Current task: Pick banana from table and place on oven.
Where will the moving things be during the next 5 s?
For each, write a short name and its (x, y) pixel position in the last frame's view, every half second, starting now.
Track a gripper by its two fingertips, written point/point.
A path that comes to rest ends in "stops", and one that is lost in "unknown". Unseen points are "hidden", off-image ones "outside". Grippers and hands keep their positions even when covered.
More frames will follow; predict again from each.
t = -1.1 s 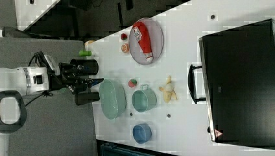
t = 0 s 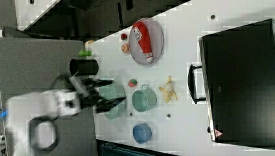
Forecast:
yellow plush peeled banana: (169, 91) (169, 91) (169, 91) (170, 91) (165, 92) (155, 95) (137, 94) (118, 93) (145, 95) (197, 99) (236, 101)
black two-finger robot gripper: (113, 81)/(125, 98) (149, 87)/(158, 102) (157, 85)/(167, 98) (166, 86)/(173, 94) (165, 87)/(171, 93) (154, 89)/(160, 94) (135, 87)/(143, 93) (116, 85)/(125, 93) (133, 86)/(147, 99) (172, 89)/(190, 108) (192, 88)/(214, 111)

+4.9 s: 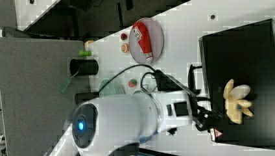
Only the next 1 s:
black two-finger robot gripper: (201, 91)/(223, 116) (156, 88)/(174, 109) (107, 87)/(121, 107)

